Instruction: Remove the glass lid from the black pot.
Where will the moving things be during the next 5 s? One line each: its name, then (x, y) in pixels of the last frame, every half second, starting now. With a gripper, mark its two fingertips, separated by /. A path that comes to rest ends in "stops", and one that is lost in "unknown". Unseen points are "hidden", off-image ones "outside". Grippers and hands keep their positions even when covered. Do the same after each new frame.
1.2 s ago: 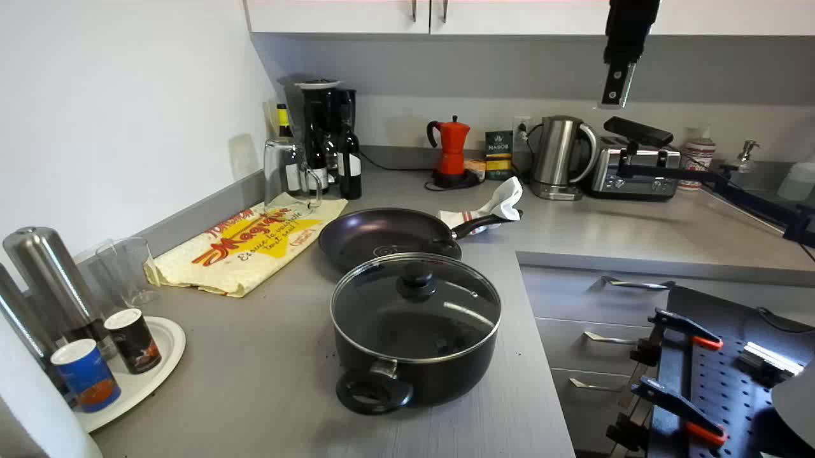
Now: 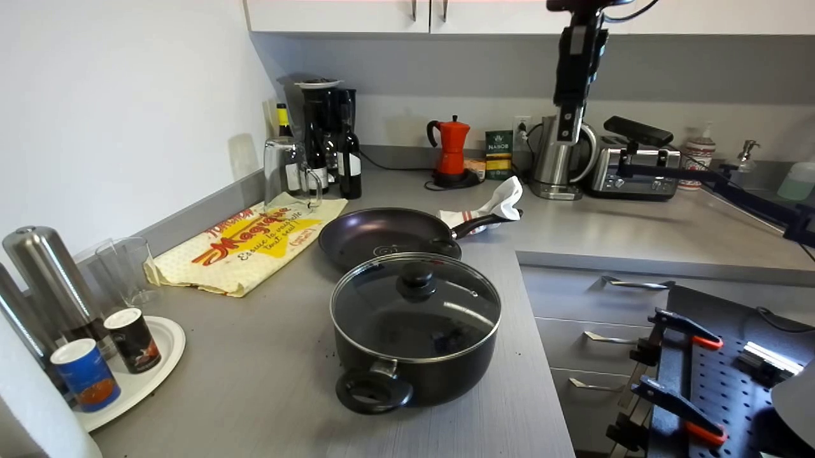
glass lid: (415, 307) (415, 307) (415, 307) (415, 307) (415, 307) (415, 307) (414, 304) (416, 294) (436, 257) (481, 241) (523, 239)
gripper: (573, 116)/(563, 143) (517, 164)/(506, 193) (466, 200)/(453, 231) (430, 239)/(417, 273) (423, 258)/(411, 292) (421, 268)/(411, 293) (419, 271)/(412, 289) (419, 256)/(413, 274) (439, 221)/(432, 236) (481, 210)/(473, 222) (526, 210)/(517, 221)

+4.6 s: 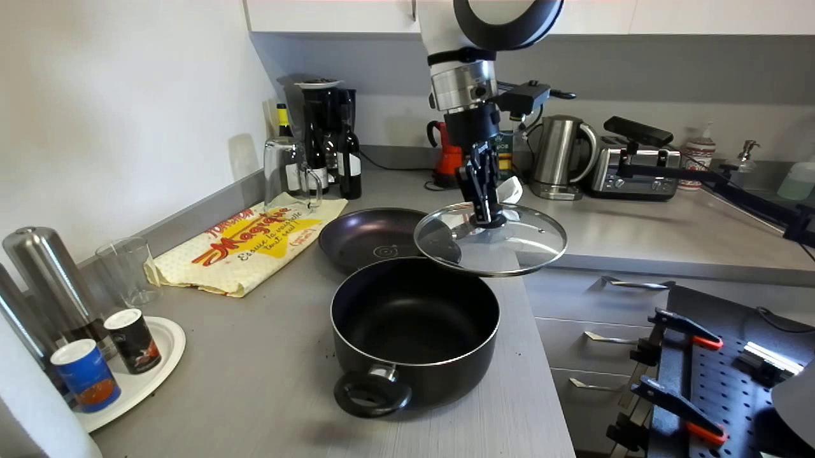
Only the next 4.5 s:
glass lid: (490, 238) (531, 240) (554, 250) (544, 269) (522, 280) (500, 285) (484, 292) (474, 301) (469, 305) (467, 309)
black pot: (413, 333) (413, 333) (413, 333) (413, 333) (401, 338) (379, 348) (362, 355) (359, 358) stops
gripper: (491, 211)/(483, 222) (533, 211)/(525, 221) (559, 224)/(549, 234) (544, 244)/(534, 254) (526, 258)/(515, 268) (500, 259)/(490, 270) (489, 265)/(479, 276) (478, 276)/(469, 288) (475, 280)/(466, 292) (472, 268)/(456, 287)

